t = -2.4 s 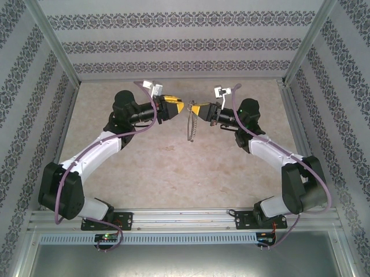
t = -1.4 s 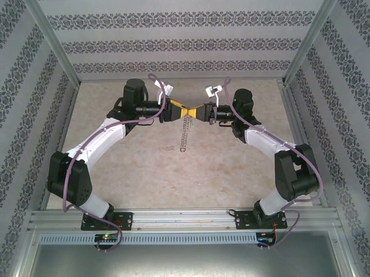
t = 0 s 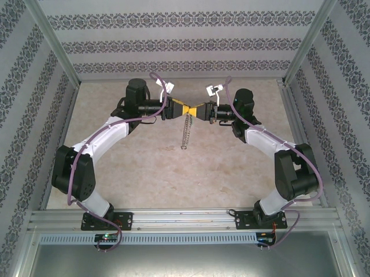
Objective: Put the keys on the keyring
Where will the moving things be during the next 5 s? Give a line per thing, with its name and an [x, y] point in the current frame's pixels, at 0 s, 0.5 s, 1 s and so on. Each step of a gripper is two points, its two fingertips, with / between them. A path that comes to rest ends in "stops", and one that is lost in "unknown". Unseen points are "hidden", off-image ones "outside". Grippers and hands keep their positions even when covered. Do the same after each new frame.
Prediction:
large metal keyring with clips: [187, 128] [188, 126] [188, 124] [188, 123] [188, 123] [187, 123] [187, 124] [187, 125] [186, 125] [185, 123] [184, 120]
robot's left gripper: [187, 107]/[188, 109] [188, 109]/[189, 110] [189, 109]/[189, 110] [190, 109]/[190, 109] [191, 113]/[191, 113] [189, 109]/[189, 109] stops
robot's right gripper: [189, 111]/[189, 111] [190, 109]/[190, 109] [191, 109]/[191, 108] [192, 108]/[192, 108] [201, 108]/[202, 106] [200, 121]/[204, 119] [194, 121]/[200, 119] [188, 117]/[194, 114] [188, 119]/[188, 119] [185, 122]/[185, 122] [183, 124]/[186, 122]

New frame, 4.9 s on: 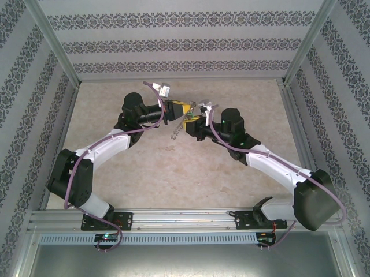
robot's left gripper: [189, 107]/[189, 107] [189, 106]/[189, 106] [187, 107]/[187, 107] [186, 103]/[186, 103] [186, 103]/[186, 103] [186, 102]/[186, 102] [186, 101]/[186, 101] [185, 101]/[186, 102] [181, 97]/[183, 98] [185, 101]/[186, 102] [187, 103]/[188, 104]
robot's right gripper: [183, 123]/[185, 122] [196, 126]/[202, 122] [199, 105]/[202, 104] [195, 99]/[196, 100] [190, 98]/[191, 99] [188, 100]/[189, 101] [187, 100]/[187, 100] [187, 100]/[187, 100] [191, 102]/[191, 102] [192, 105]/[192, 105] [191, 105]/[192, 105]

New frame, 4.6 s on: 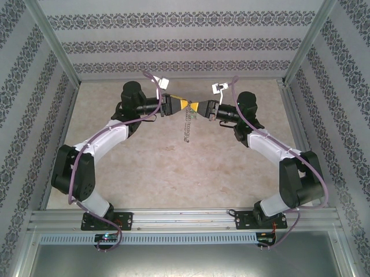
green key: [194, 114] [193, 115] [194, 115] [194, 116] [195, 117] [194, 116] [191, 115] [186, 116] [186, 116] [190, 115] [191, 114]
robot's left gripper: [186, 101]/[187, 103] [188, 103]/[189, 104] [189, 104]/[189, 105] [190, 106]/[190, 106] [190, 108]/[191, 108] [190, 107]/[190, 107] [190, 105]/[190, 105] stops
robot's right gripper: [192, 105]/[192, 105] [191, 105]/[191, 105] [191, 105]/[191, 105] [191, 105]/[191, 105] [197, 103]/[198, 103] [196, 116]/[199, 115] [192, 118]/[193, 118] [189, 119]/[189, 119] [185, 118]/[185, 118] [197, 118]/[200, 117] [195, 106]/[197, 105]

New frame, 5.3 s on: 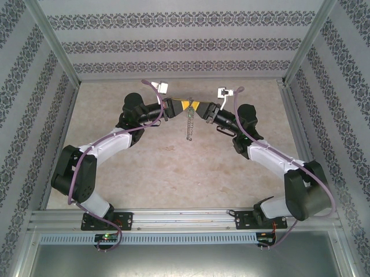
large metal keyring with clips: [191, 119] [188, 120] [186, 115] [190, 105] [188, 107] [185, 113] [185, 112] [187, 109] [187, 110] [187, 112] [188, 113]
green key: [192, 113] [190, 114] [188, 110] [191, 102] [187, 102] [187, 104] [187, 104] [188, 103] [188, 104] stops
robot's left gripper: [188, 103]/[188, 103] [188, 103]/[188, 103] [187, 100]/[188, 101] [181, 95]/[183, 96] [181, 94]/[182, 95] [183, 93]/[184, 94] [183, 93]/[184, 94] [181, 91]/[182, 92] [183, 91]/[184, 92] [186, 94]/[187, 94] [187, 94]/[187, 94]
robot's right gripper: [193, 103]/[194, 103] [190, 103]/[190, 103] [190, 99]/[190, 99] [195, 90]/[195, 90] [188, 90]/[188, 90] [188, 93]/[188, 93] stops

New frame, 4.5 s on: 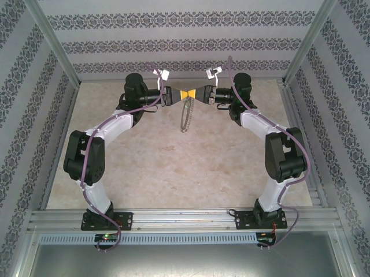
large metal keyring with clips: [187, 112] [188, 113] [189, 114] [189, 117] [188, 122] [185, 120] [185, 119] [186, 119] [188, 120] [190, 116] [192, 115]
green key: [189, 104] [190, 106] [190, 108] [190, 111] [190, 115] [189, 112] [192, 111] [190, 111] [193, 111] [197, 110] [198, 109]
robot's left gripper: [186, 93]/[187, 94] [187, 94]/[187, 94] [188, 95]/[188, 95] [185, 101]/[185, 101] [185, 103]/[185, 103] [187, 104]/[187, 104] [187, 104]/[187, 104] stops
robot's right gripper: [188, 93]/[188, 93] [188, 93]/[188, 93] [191, 93]/[191, 93] [201, 108]/[203, 107] [191, 120]/[195, 118] [186, 118]/[189, 115] stops

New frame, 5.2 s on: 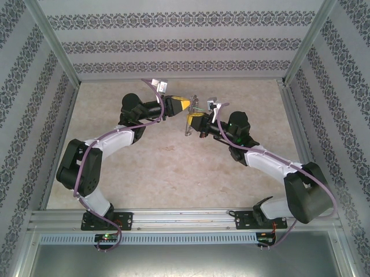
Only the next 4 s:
large metal keyring with clips: [192, 115] [190, 121] [191, 120] [190, 121] [191, 121] [190, 122] [188, 123] [184, 129] [187, 131]
green key: [198, 109] [196, 114] stops
robot's left gripper: [189, 102]/[189, 102] [189, 102]/[189, 102] [189, 102]/[189, 103] [189, 102]/[189, 103] [189, 103]/[189, 103] [189, 104]/[189, 104] [189, 106]/[189, 106] [187, 111]/[187, 111] [186, 115]/[186, 115]
robot's right gripper: [188, 116]/[188, 116] [190, 124]/[192, 123] [197, 125]/[202, 121] [195, 119]/[200, 115] [189, 117]/[194, 114] [188, 117]/[189, 117] [191, 121]/[191, 121] stops

